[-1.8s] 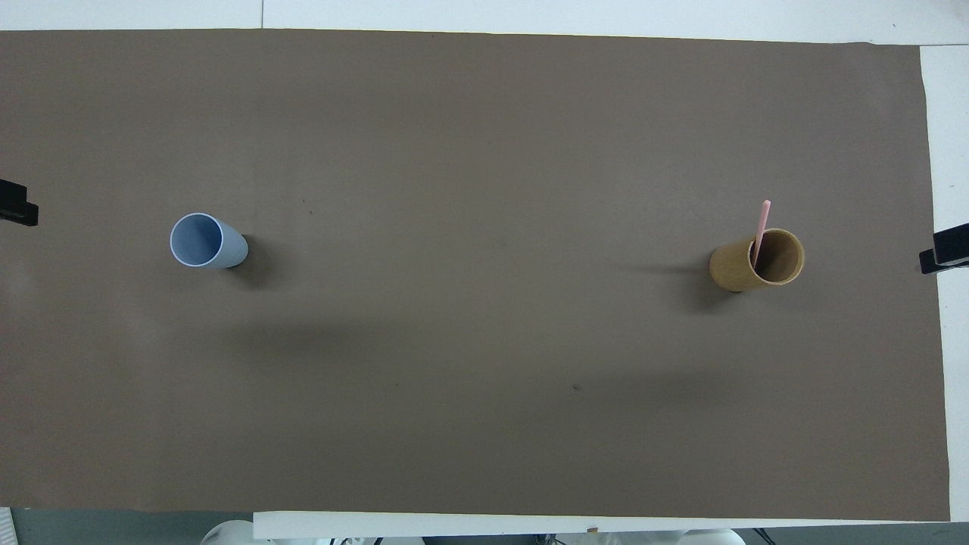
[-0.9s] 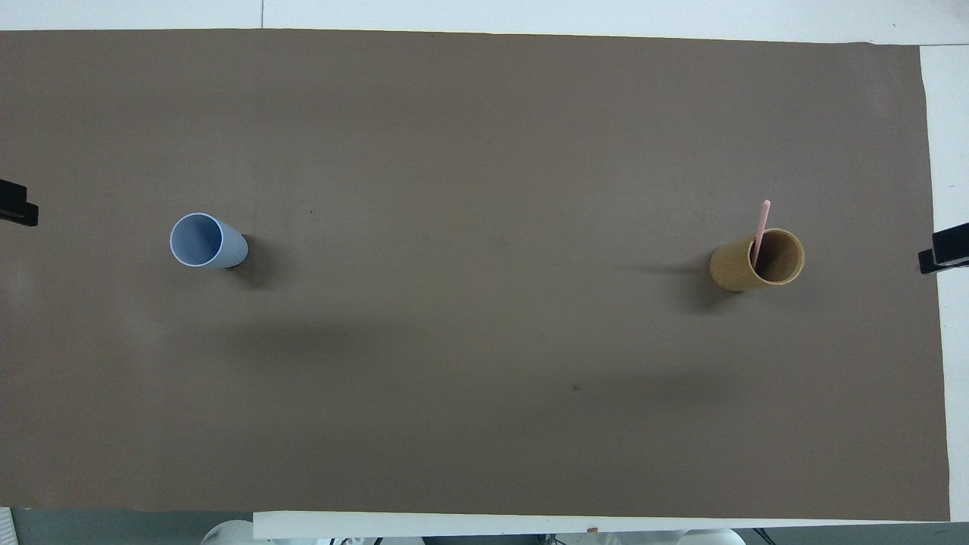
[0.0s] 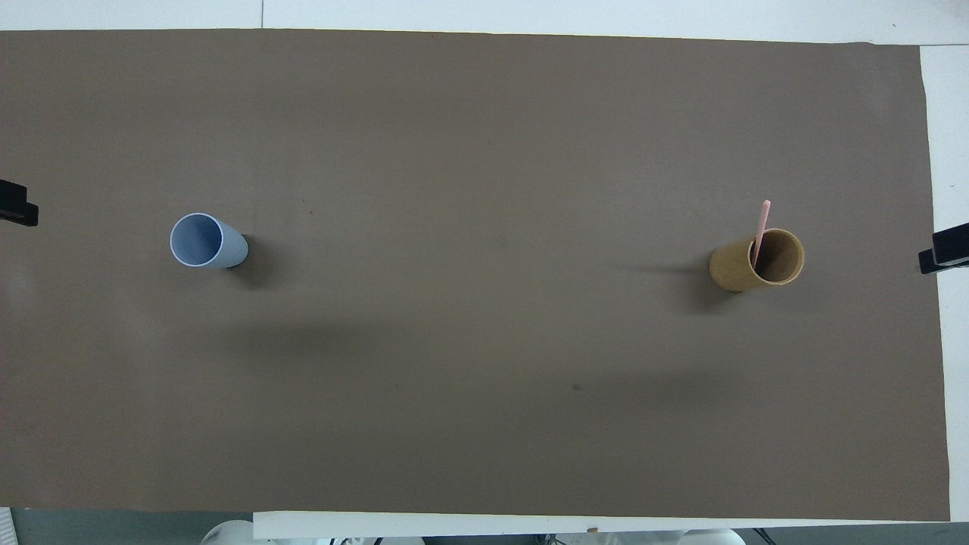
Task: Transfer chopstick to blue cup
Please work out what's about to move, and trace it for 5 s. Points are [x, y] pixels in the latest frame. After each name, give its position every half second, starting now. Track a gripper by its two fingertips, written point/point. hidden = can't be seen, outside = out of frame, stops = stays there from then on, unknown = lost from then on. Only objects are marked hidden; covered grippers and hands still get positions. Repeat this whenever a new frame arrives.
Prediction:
blue cup: [207, 241] [207, 241] [207, 241] [208, 241] [228, 235] [336, 230] [425, 232] [434, 236] [426, 236] stops
robot's left gripper: [16, 210]/outside [49, 209]/outside [146, 227]/[79, 238] [199, 238]/[141, 247] [182, 238]/[174, 240] [324, 234]/[322, 235] [419, 231]/[417, 232] [404, 238]/[401, 239] [408, 239]/[378, 249] [376, 203]/[316, 229] [165, 188]/[84, 205]
robot's right gripper: outside/[925, 263] outside/[925, 263] outside/[925, 263] outside/[925, 263] outside/[925, 263] outside/[925, 263] outside/[925, 263] outside/[925, 263] outside/[920, 271] outside/[918, 266] [894, 187]/[816, 207]

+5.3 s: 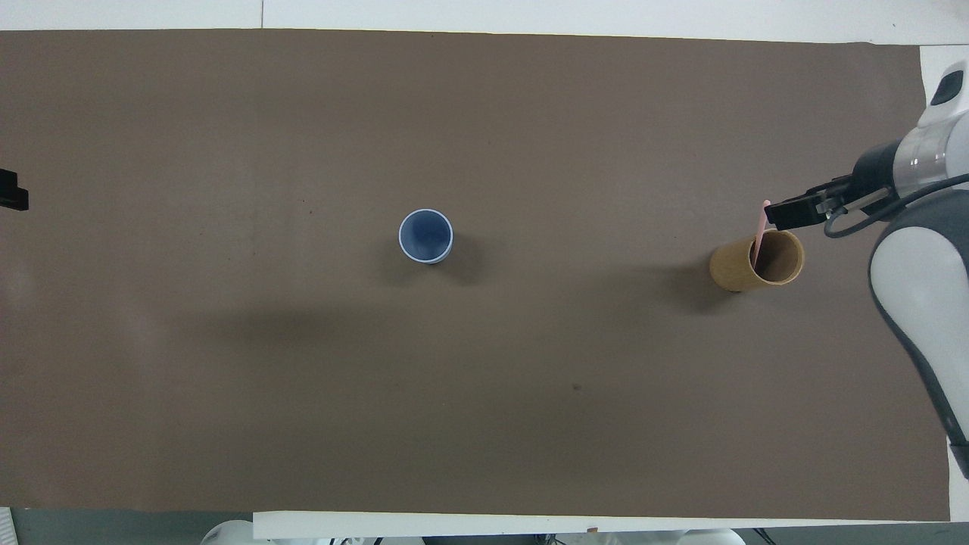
pink chopstick: [759, 239] [759, 239] [759, 239] [759, 239] [759, 239] [759, 236] [787, 221] [757, 190] [560, 171] [452, 187] [448, 206]
robot's left gripper: [8, 194]/outside [11, 203]/outside [21, 175]/outside stops
robot's right gripper: [830, 185]/[768, 211] [789, 192]/[737, 213] [774, 202]/[735, 220] [768, 214]/[738, 229] [765, 215]/[743, 226] [757, 219]/[750, 222] [790, 200]/[785, 203] [794, 165]/[786, 169] [566, 136]/[559, 136] [446, 168]/[439, 167] [461, 181]/[455, 181]

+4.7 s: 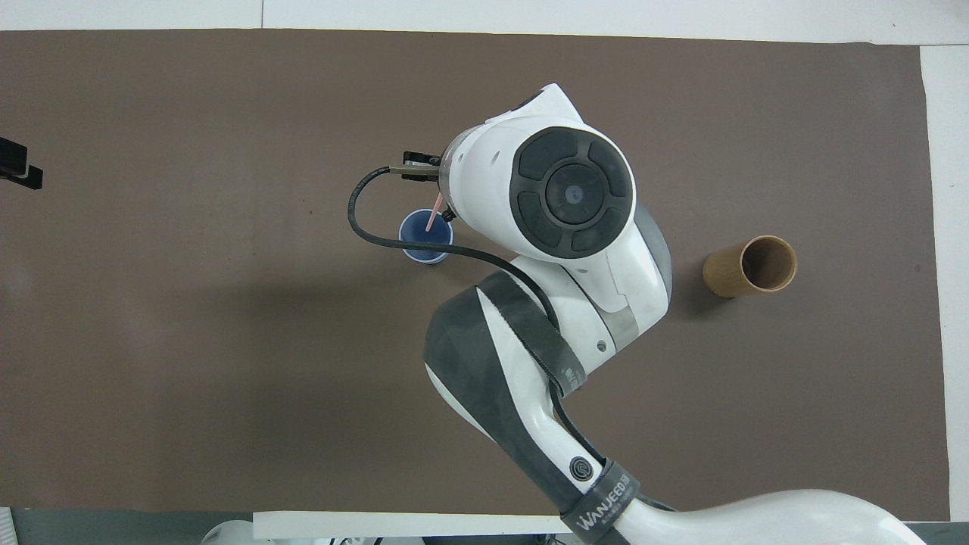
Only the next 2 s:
pink chopstick: [445, 195] [449, 214] stops
robot's right gripper: [455, 167]/[449, 167] [462, 188]/[455, 187] [479, 186]/[431, 181] [614, 151]/[537, 144] outside/[882, 207]

